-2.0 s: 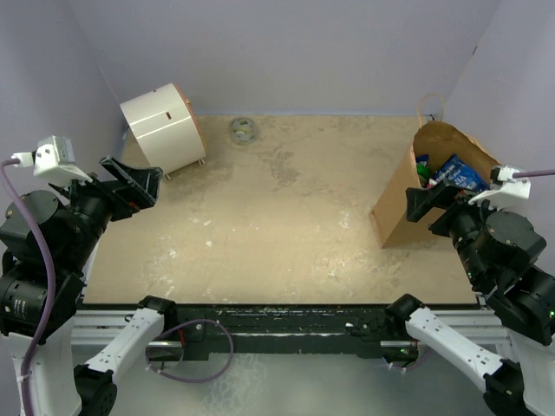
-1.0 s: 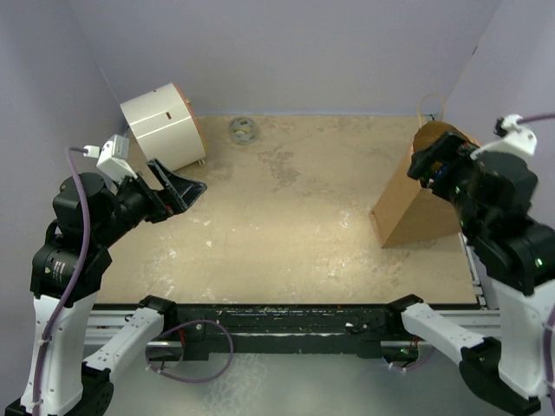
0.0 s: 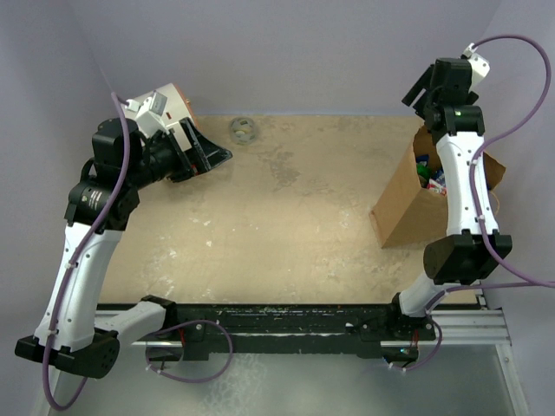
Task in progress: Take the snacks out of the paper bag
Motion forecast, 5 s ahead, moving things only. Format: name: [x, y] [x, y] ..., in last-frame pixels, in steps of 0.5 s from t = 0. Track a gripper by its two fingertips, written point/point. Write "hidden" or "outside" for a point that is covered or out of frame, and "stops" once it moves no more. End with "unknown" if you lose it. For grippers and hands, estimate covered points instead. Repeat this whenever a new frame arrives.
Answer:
brown paper bag: [431, 186] [431, 186] [430, 186] [412, 184] [368, 178] [308, 193] [300, 195] [301, 198] [300, 197] [294, 197] [265, 197]
blue Kettle chips bag: [458, 178] [458, 178] [457, 177] [431, 173] [371, 164] [305, 180] [301, 182] [305, 180] [305, 180] [299, 181] [265, 181]
red snack packet: [441, 192] [441, 192] [440, 191] [417, 187] [364, 184] [318, 194] [313, 196] [313, 195] [312, 195] [306, 195] [274, 198]
robot's left gripper: [207, 162]/[230, 154] [204, 145]/[230, 140] [201, 146]/[227, 141] [206, 154]/[231, 149] [212, 183]/[231, 173] [191, 209]/[208, 200] [196, 198]/[215, 185] [225, 179]/[243, 164] [239, 174]/[244, 170] [239, 166]/[239, 166] [221, 165]/[221, 165]
robot's right gripper: [414, 99]/[438, 115] [405, 106]/[423, 115] [394, 105]/[395, 105] [368, 122]/[368, 122] [296, 164]/[296, 164] [219, 172]/[219, 172] [225, 178]/[246, 172] [278, 157]/[311, 147] [297, 149]/[333, 143] [297, 158]/[333, 156] [287, 169]/[322, 166]

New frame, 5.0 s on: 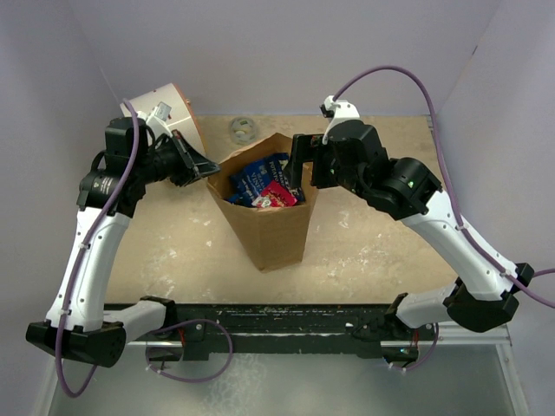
brown paper bag: [265, 197] [261, 199] [214, 213] [213, 213] [208, 215] [206, 216] [205, 216] [215, 194] [215, 194] [232, 212] [236, 213]
blue Kettle chips bag: [265, 181] [259, 182] [209, 183] [210, 183] [200, 189] [200, 191] [200, 193] [221, 180] [225, 182] [254, 201] [256, 203]
red snack packet: [274, 198] [268, 198] hidden hidden hidden [206, 211] [210, 213] [227, 198] [222, 199] [243, 214] [245, 215]
robot's left gripper: [219, 166]/[219, 166] [205, 169]/[205, 169] [189, 153]/[189, 153] [191, 151]/[191, 151] [195, 172]/[195, 172] [197, 188]/[197, 188] [190, 187]/[190, 187] [167, 135]/[167, 135] [210, 123]/[210, 123] [262, 147]/[262, 147] [249, 161]/[249, 161]
robot's right gripper: [286, 169]/[322, 165] [288, 159]/[324, 153] [297, 170]/[332, 164] [282, 152]/[310, 154] [266, 143]/[280, 160] [252, 156]/[259, 166] [256, 140]/[256, 140] [259, 161]/[259, 161] [280, 205]/[280, 205] [289, 232]/[289, 232] [303, 222]/[318, 212]

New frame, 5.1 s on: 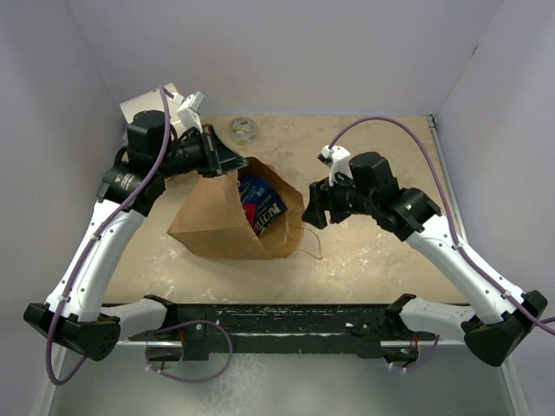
brown paper bag: [236, 213] [234, 210] [231, 206] [231, 206] [231, 207] [229, 207] [227, 206] [229, 206] [228, 204] [224, 198] [222, 196]
blue Kettle chips bag: [257, 204] [252, 200] [247, 197] [247, 197] [246, 197] [243, 195] [237, 191] [244, 188] [260, 183] [281, 165] [343, 138]
red snack packet: [245, 215] [242, 214] [239, 213] [239, 213] [239, 214] [237, 212] [234, 210] [238, 215] [248, 230] [246, 223] [245, 220]
robot's left gripper: [247, 161]/[247, 161] [230, 152]/[230, 152] [228, 153]/[228, 153] [229, 158]/[229, 158] [228, 159]/[228, 159] [226, 163]/[226, 163] [221, 167]/[221, 167] [217, 163]/[217, 163] [211, 158]/[211, 158] [204, 160]/[204, 160] [205, 158]/[205, 158]
robot's right gripper: [303, 217]/[319, 207] [268, 209]/[285, 206] [256, 208]/[271, 214] [262, 209]/[274, 216] [258, 210]/[271, 217] [262, 201]/[266, 203] [262, 193]/[262, 193] [254, 185]/[254, 185] [261, 166]/[261, 166] [301, 128]/[301, 128] [369, 106]/[369, 106]

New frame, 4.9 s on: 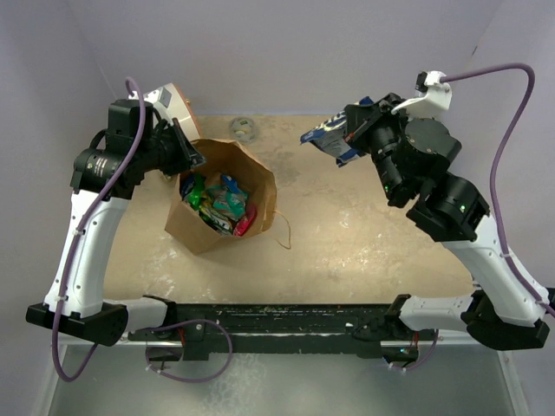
brown paper bag: [222, 196] [223, 197] [225, 199] [229, 205] [235, 213] [237, 220] [222, 218] [223, 224] [230, 234] stops
blue Kettle chips bag: [342, 134] [354, 158] [329, 145] [348, 175] [362, 197] stops
red snack packet: [245, 220] [245, 221] [246, 224] [250, 228] [253, 232] [253, 236] [243, 239] [244, 243] [249, 249] stops
robot's left gripper: [205, 159]/[205, 159] [204, 157]/[204, 157] [209, 153]/[209, 153] [230, 169]/[230, 169] [243, 187]/[243, 187] [241, 186]/[241, 186] [239, 188]/[239, 188] [237, 190]/[237, 190] [233, 188]/[233, 188] [232, 187]/[232, 187] [231, 182]/[231, 182]
robot's right gripper: [350, 104]/[350, 104] [364, 139]/[364, 139] [338, 126]/[338, 126] [372, 190]/[372, 190] [386, 196]/[401, 207] [316, 202]/[331, 206] [259, 229]/[273, 231] [291, 220]/[309, 222] [297, 201]/[315, 185] [254, 266]/[257, 241] [255, 250]/[265, 245]

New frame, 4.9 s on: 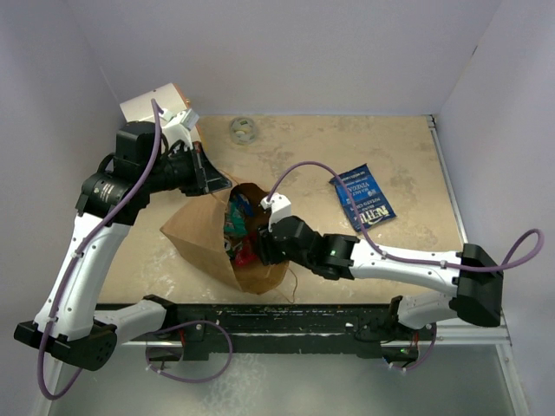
brown paper bag: [228, 233] [228, 233] [227, 230] [226, 224] [225, 219] [226, 218] [228, 219] [229, 220] [229, 221] [230, 221] [230, 228]
red snack packet: [247, 249] [247, 249] [248, 244] [251, 233] [250, 224] [261, 213] [298, 187] [322, 175] [345, 177] [365, 179] [366, 192]
robot's left gripper: [231, 182]/[231, 182] [232, 181]/[232, 181] [232, 181]/[232, 181] [230, 183]/[230, 183] [225, 189]/[225, 189] [222, 181]/[222, 181] [224, 180]/[224, 180] [224, 184]/[224, 184] [220, 183]/[220, 183] [226, 194]/[226, 194] [235, 223]/[235, 223]
robot's right gripper: [254, 249]/[264, 243] [246, 243]/[260, 245] [256, 255]/[271, 260] [248, 240]/[262, 248] [252, 232]/[252, 232] [249, 209]/[249, 209] [270, 213]/[270, 213] [337, 156]/[337, 156] [355, 150]/[355, 150] [369, 178]/[369, 178] [372, 201]/[372, 201]

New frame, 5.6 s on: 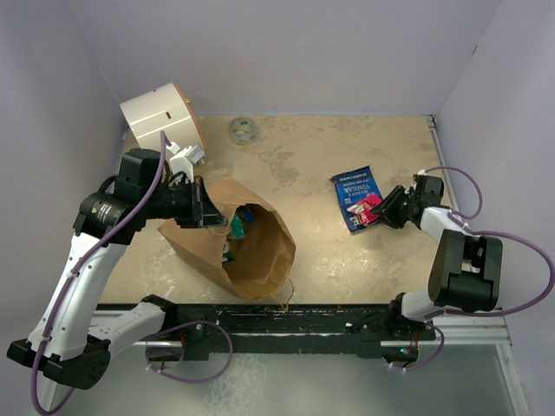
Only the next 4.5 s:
brown paper bag: [231, 238] [230, 236] [226, 239] [225, 239] [224, 238] [223, 238] [222, 236] [222, 235] [220, 231] [220, 231]
robot's left gripper: [227, 221]/[227, 221] [220, 221]/[220, 221] [220, 211]/[220, 211] [220, 207]/[220, 207] [216, 205]/[216, 205] [216, 200]/[216, 200] [212, 198]/[212, 198] [211, 199]/[211, 199] [209, 198]/[209, 198] [207, 195]/[207, 195]
robot's right gripper: [371, 211]/[377, 217] [373, 207]/[384, 217] [303, 221]/[316, 221] [255, 228]/[270, 219] [236, 265]/[248, 241] [231, 271]/[240, 249] [223, 247]/[233, 232] [213, 227]/[224, 212] [210, 222]/[220, 210] [218, 219]/[218, 219]

